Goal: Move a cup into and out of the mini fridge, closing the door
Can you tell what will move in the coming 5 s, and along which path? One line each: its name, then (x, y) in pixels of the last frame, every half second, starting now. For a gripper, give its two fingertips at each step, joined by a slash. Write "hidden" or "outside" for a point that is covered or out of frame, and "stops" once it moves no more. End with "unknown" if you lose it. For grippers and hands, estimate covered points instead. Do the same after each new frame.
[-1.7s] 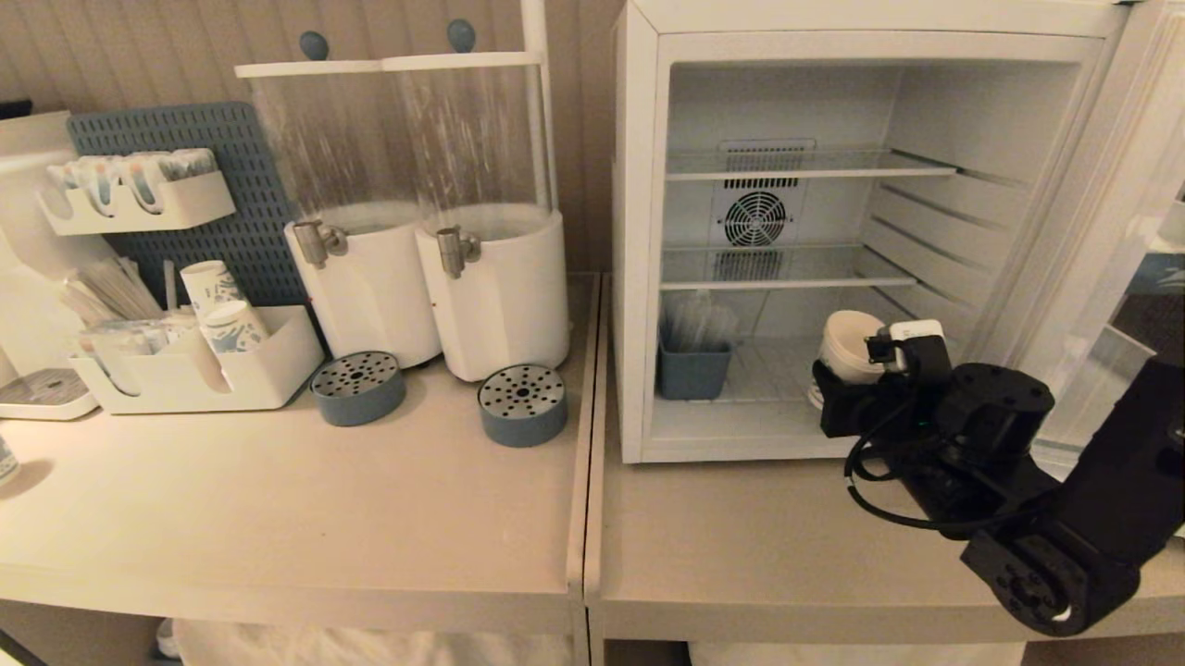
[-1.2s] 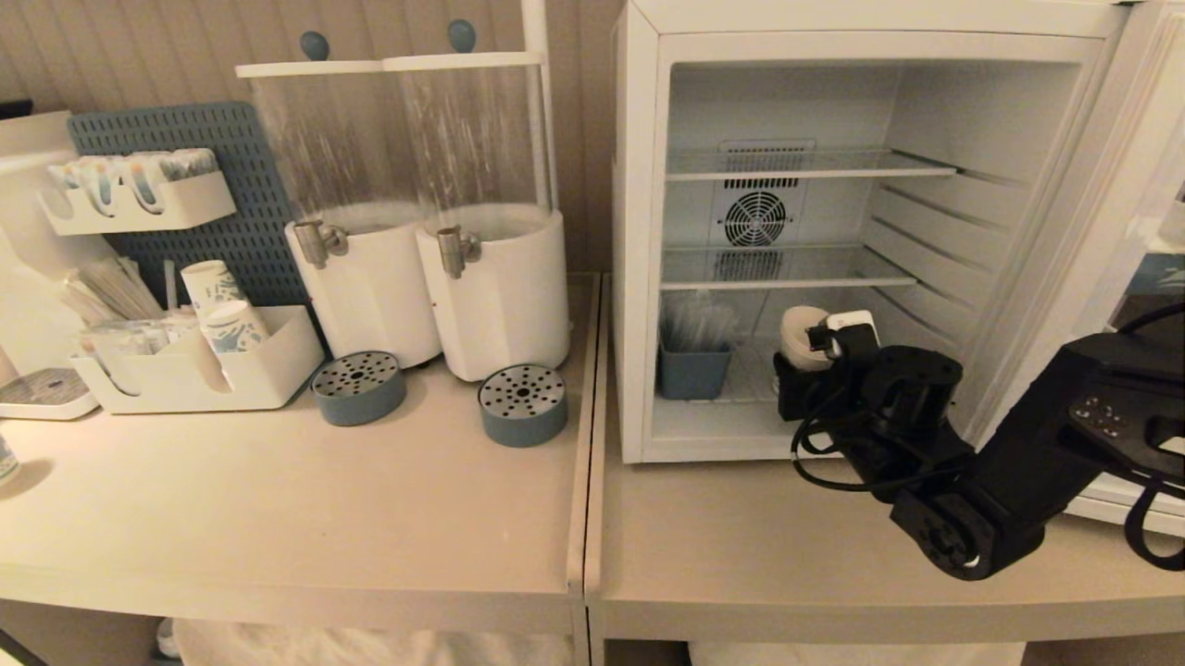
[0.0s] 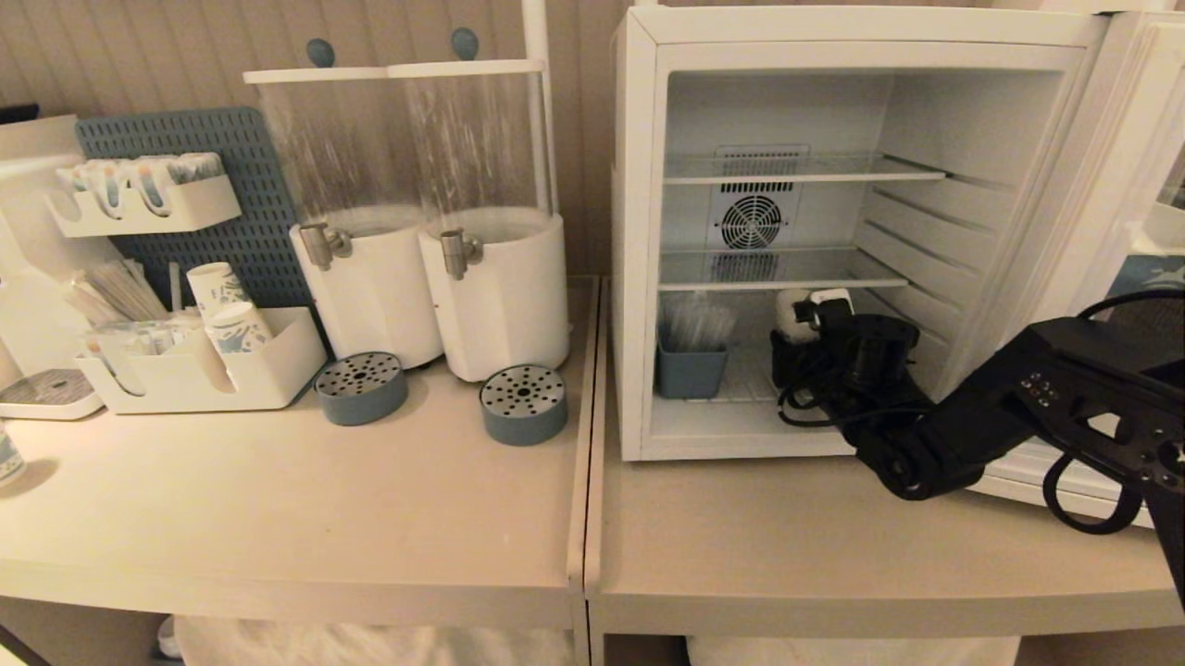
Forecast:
robot's right gripper: (782, 370)/(817, 364) (776, 373)/(811, 368) (772, 381)/(812, 374) (765, 384)/(823, 375) (784, 419)/(851, 407) (847, 420)/(902, 412) (1057, 430)/(1059, 429) outside outside outside outside

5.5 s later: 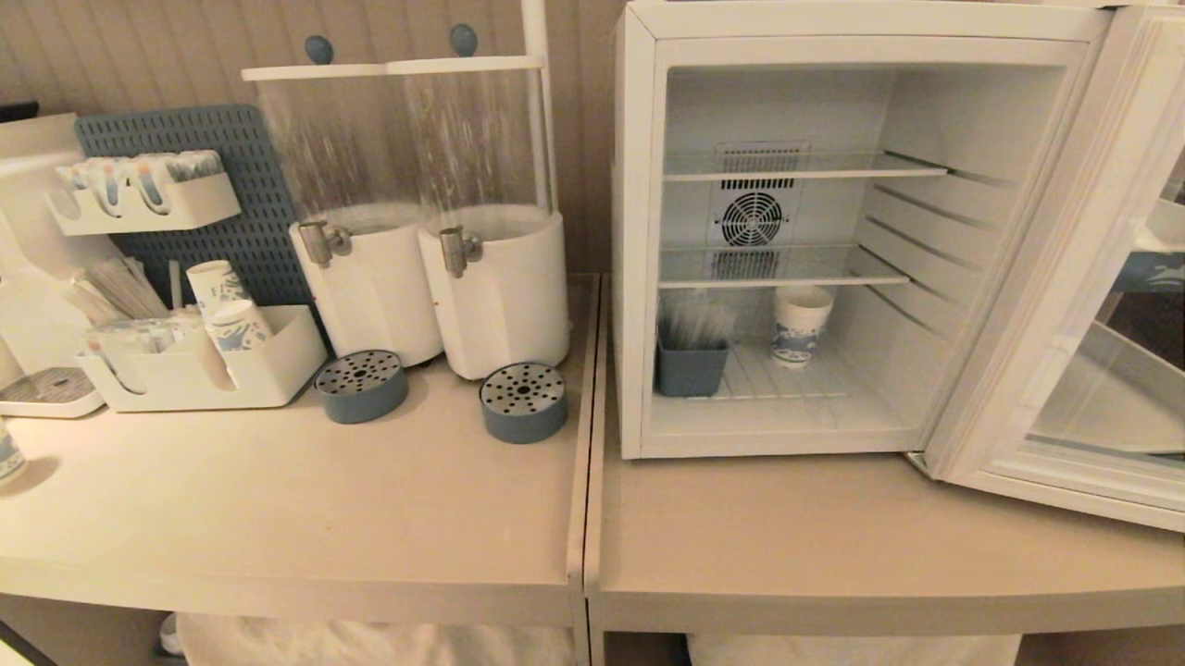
white paper cup with blue print: (800, 324) (800, 324) (796, 320) (774, 294) (761, 285) (705, 287) (650, 289) (595, 290) (554, 290) stops
white mini fridge door with glass window: (1089, 278) (1089, 278) (1085, 274) (1063, 250) (1044, 240) (998, 240) (952, 240) (902, 241) (850, 242) stops
robot's right gripper: outside outside outside outside outside outside outside outside outside outside (1122, 278)/(1124, 279)

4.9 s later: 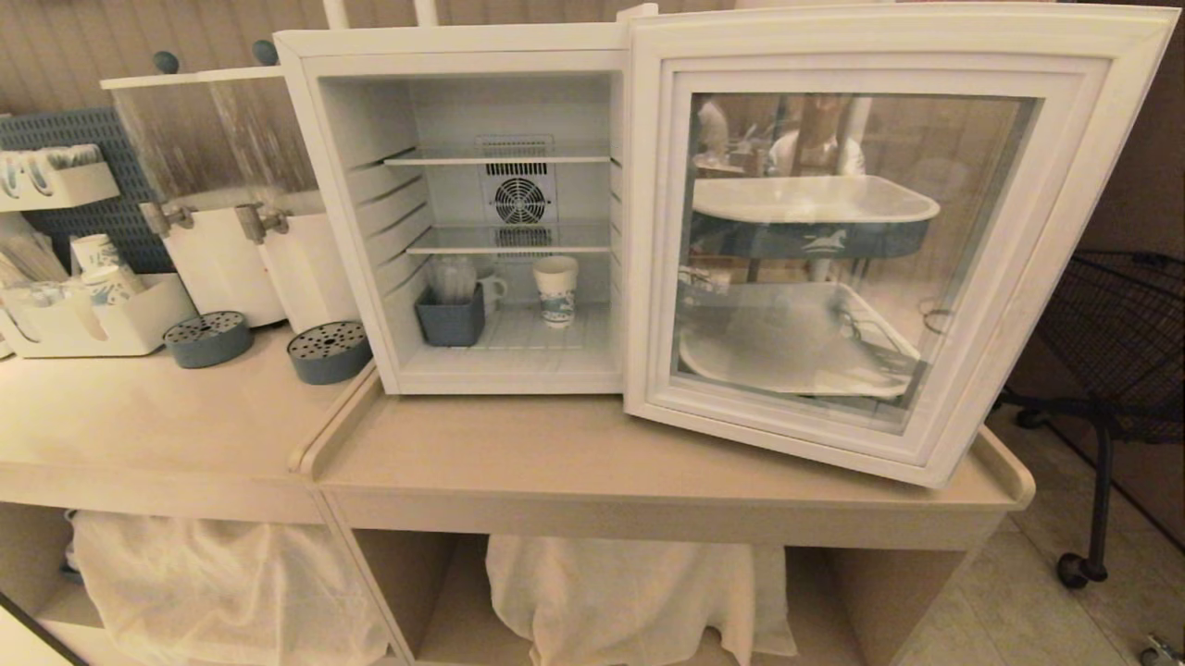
white mini fridge door with glass window: (852, 242) (852, 242) (855, 244) (855, 244) (855, 244) (855, 245) (855, 249) (826, 261) (551, 283) (437, 255) (444, 228)
robot's right gripper: outside (1047, 270)/(1048, 270) (1064, 291)/(1063, 292) (1089, 282)/(1088, 283) (1107, 246)/(1106, 247) (1013, 247)/(1013, 248) (940, 261)/(940, 262) (883, 265)/(883, 267) (797, 284)/(798, 285) (768, 306)/(770, 307) (793, 309)/(794, 310)

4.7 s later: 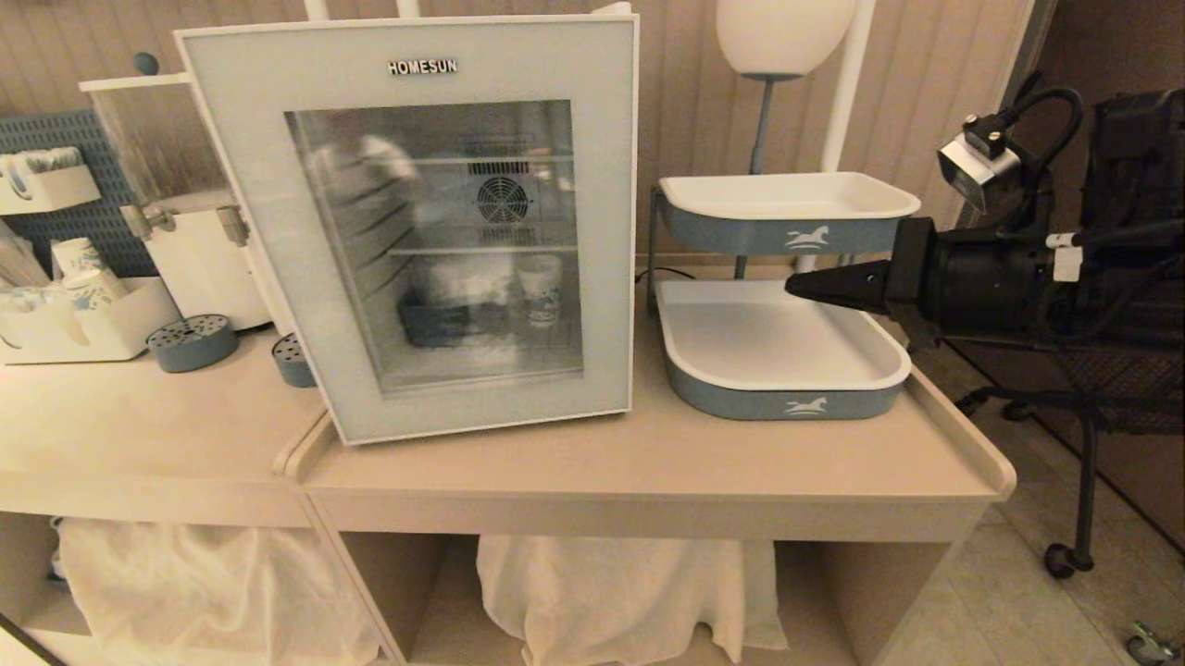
white paper cup with blue print: (541, 290) (542, 290) (542, 290) (542, 290) (542, 290) (542, 290) (542, 290) (555, 290) (601, 290) (635, 292) (650, 295)
white mini fridge door with glass window: (435, 235) (449, 225) (450, 224) (450, 224) (450, 224) (450, 224) (450, 224) (472, 224) (544, 223) (596, 224) (619, 226)
robot's right gripper: (779, 303)/(780, 304) (809, 308)/(810, 309) (1012, 294)/(1014, 296) outside outside outside outside stops

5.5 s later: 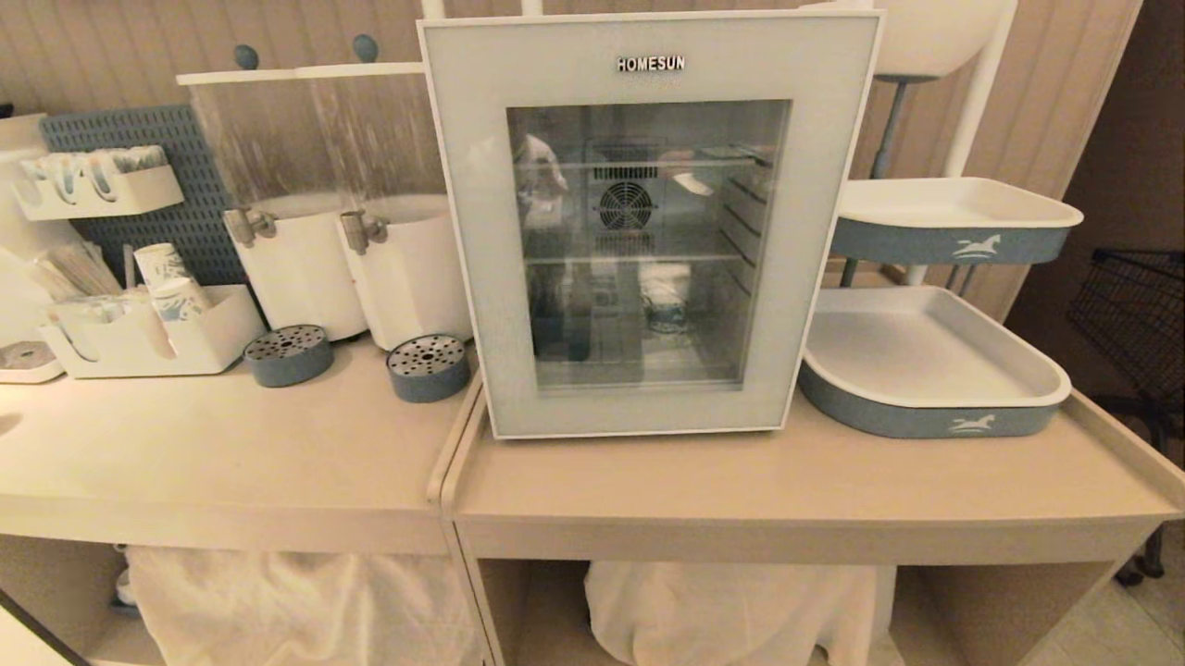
robot's left gripper: outside outside outside outside (199, 289)/(201, 289) (258, 280)/(238, 284) (383, 287)/(358, 300) (437, 314)/(421, 334) (451, 315)/(435, 336) (462, 316)/(444, 338) (451, 323)/(434, 345)

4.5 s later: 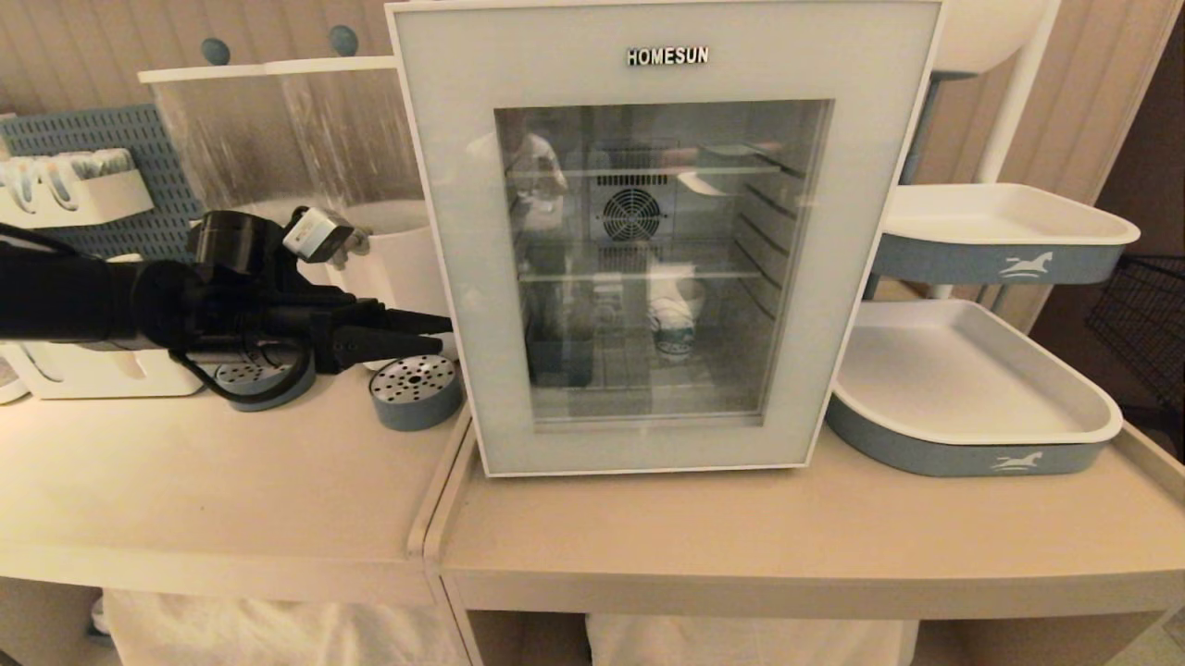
white mini fridge door with glass window: (655, 246) (655, 246) (655, 246) (656, 246) (658, 246) (661, 246) (658, 257) (670, 283) (805, 334) (1010, 346) (1012, 335)
robot's left gripper: (461, 316)/(444, 338) (453, 322)/(436, 345) (450, 324)/(431, 345) (460, 329)/(439, 349) (476, 328)/(455, 349) (485, 340)/(457, 364) (474, 366)/(437, 394) (465, 420)/(387, 497) outside (142, 427)/(107, 503) outside

